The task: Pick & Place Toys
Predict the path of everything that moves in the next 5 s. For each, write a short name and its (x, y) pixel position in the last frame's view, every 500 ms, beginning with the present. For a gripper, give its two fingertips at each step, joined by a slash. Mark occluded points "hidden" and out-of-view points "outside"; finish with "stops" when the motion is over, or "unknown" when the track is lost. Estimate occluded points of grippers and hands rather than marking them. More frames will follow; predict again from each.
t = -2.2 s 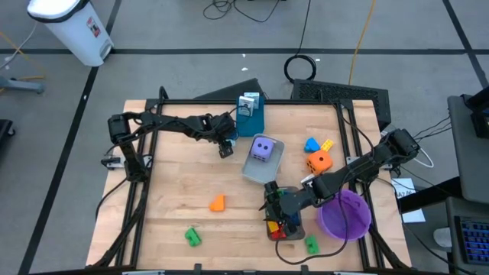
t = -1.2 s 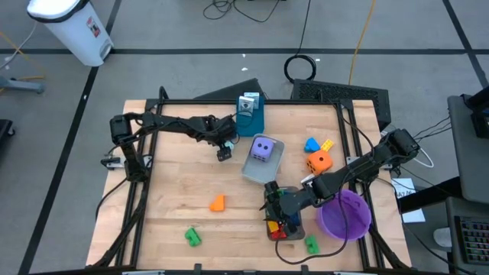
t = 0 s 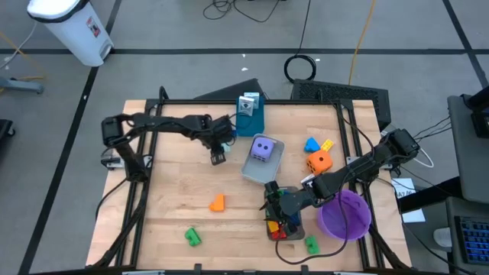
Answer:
light blue brick: (225, 147) (231, 170) (236, 187) (237, 193) (239, 194) (247, 203) (264, 220) (279, 225) (282, 228) (280, 230) (277, 233)
robot's left gripper: (220, 146)/(222, 151) (229, 167)/(229, 173) (233, 184)/(233, 191) (236, 191)/(235, 198) (239, 191)/(238, 198) (242, 183)/(241, 195) (244, 177)/(244, 190) (249, 171)/(251, 185) (260, 174)/(262, 188) (262, 173)/(264, 187) (252, 184)/(253, 199)
robot's right gripper: (264, 219)/(260, 211) (258, 213)/(254, 204) (246, 203)/(243, 193) (242, 195)/(239, 184) (241, 193)/(240, 188) (243, 196)/(243, 194) (267, 220)/(266, 218) (282, 223)/(281, 221) (285, 226)/(284, 224) (284, 230)/(282, 224) (284, 227)/(280, 219)

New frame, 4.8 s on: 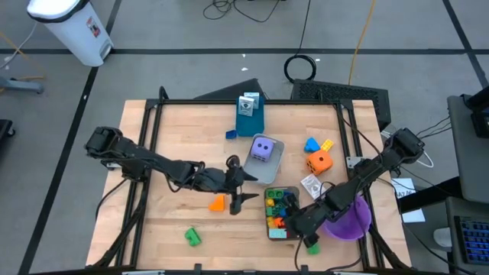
robot's left gripper: (259, 180)/(260, 194) (238, 194)/(240, 208) (212, 219)/(216, 231) (197, 229)/(195, 244) (194, 233)/(190, 244) (198, 235)/(195, 242) (213, 238)/(210, 246) (203, 228)/(200, 234) (206, 223)/(204, 229) (214, 204)/(213, 210) (217, 149)/(218, 160)
robot's right gripper: (285, 231)/(281, 223) (283, 227)/(279, 219) (279, 230)/(274, 222) (279, 230)/(274, 222) (279, 230)/(274, 222) (279, 230)/(274, 222) (279, 230)/(274, 222) (279, 230)/(274, 222) (270, 220)/(267, 211) (266, 214)/(265, 204) (267, 213)/(266, 204)

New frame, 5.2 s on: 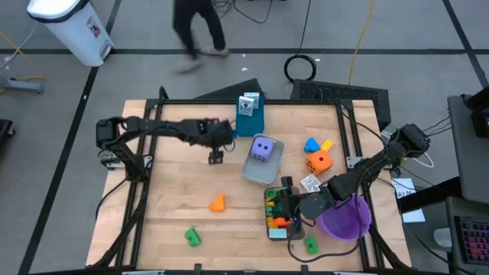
dark blue block: (231, 134) (231, 134) (231, 134) (232, 142) (232, 161) (234, 179) (236, 195) (239, 211) (242, 216) (244, 218) (246, 217)
robot's left gripper: (221, 137)/(222, 151) (230, 128)/(231, 144) (232, 127)/(233, 142) (233, 128)/(234, 138) (225, 142)/(225, 148) (235, 181)/(234, 188) (238, 205)/(236, 212) (240, 208)/(239, 215) (245, 216)/(243, 223) stops
robot's right gripper: (269, 212)/(267, 203) (266, 199)/(265, 190) (265, 186)/(264, 177) (264, 183)/(264, 175) (263, 183)/(263, 175) (259, 212)/(256, 205) (248, 221)/(245, 215) (243, 213)/(239, 207) (246, 216)/(242, 210) (248, 222)/(243, 215) (247, 222)/(243, 216)

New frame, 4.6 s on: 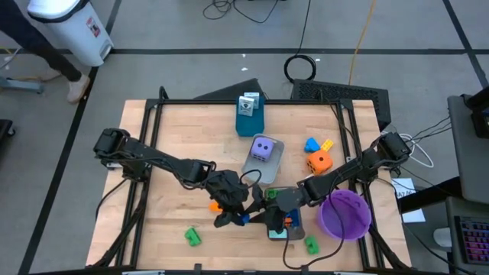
dark blue block: (244, 218) (246, 217) (248, 215) (259, 213) (279, 205) (287, 196) hidden hidden hidden (287, 196) (287, 196)
robot's left gripper: (246, 218)/(244, 224) (247, 216)/(245, 223) (249, 214)/(247, 222) (250, 209)/(246, 220) (258, 195)/(256, 209) (260, 191)/(258, 206) (256, 195)/(255, 209) (236, 205)/(237, 220) (216, 221)/(219, 236) (196, 240)/(192, 256) (199, 227)/(192, 241)
robot's right gripper: (248, 222)/(243, 215) (247, 222)/(243, 216) (247, 221)/(244, 217) (258, 215)/(256, 211) (284, 216)/(282, 212) (286, 217)/(284, 212) (281, 215)/(278, 205) (271, 221)/(267, 210) stops

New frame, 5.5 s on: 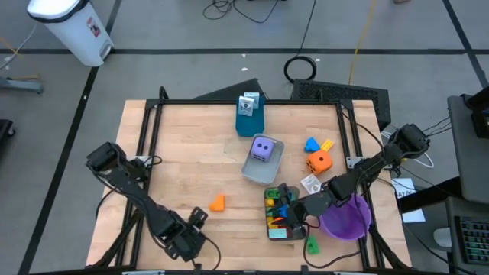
green block: hidden hidden hidden hidden hidden hidden (236, 207) (246, 195) (249, 193) (252, 191) (254, 188)
robot's left gripper: (200, 229)/(191, 241) (197, 231)/(187, 242) (197, 230)/(187, 241) (196, 232)/(188, 241) (199, 230)/(192, 238) (210, 222)/(206, 230) (237, 201)/(234, 211) (248, 189)/(246, 200) (253, 185)/(251, 196) (255, 183)/(254, 194) (257, 181)/(256, 192)
robot's right gripper: (271, 223)/(267, 213) (271, 223)/(267, 213) (271, 223)/(267, 213) (271, 223)/(267, 213) (271, 223)/(267, 214) (270, 223)/(266, 214) (260, 211)/(258, 202) (254, 200)/(254, 190) (253, 196)/(252, 186) stops

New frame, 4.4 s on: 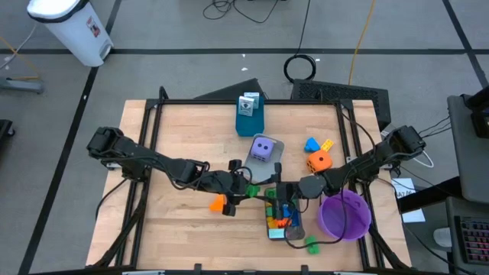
green block: (252, 191) (254, 189) (256, 187) (257, 186) (259, 186) (269, 188) (280, 205) (290, 228) (293, 234) (293, 228) (293, 230)
robot's left gripper: (255, 184)/(254, 195) (255, 181)/(255, 193) (256, 181)/(256, 190) (256, 184)/(256, 188) (257, 181)/(257, 187) (256, 179)/(256, 193) (255, 179)/(256, 194) (255, 179)/(256, 193) (255, 179)/(256, 193) (252, 184)/(253, 198) (229, 196)/(232, 209)
robot's right gripper: (253, 196)/(252, 186) (253, 198)/(252, 187) (252, 198)/(252, 183) (252, 191)/(252, 186) (254, 188)/(254, 184) (264, 184)/(264, 181) (282, 207)/(282, 204) (287, 228)/(286, 224) (289, 235)/(288, 231) (287, 235)/(284, 225) (276, 229)/(273, 218)

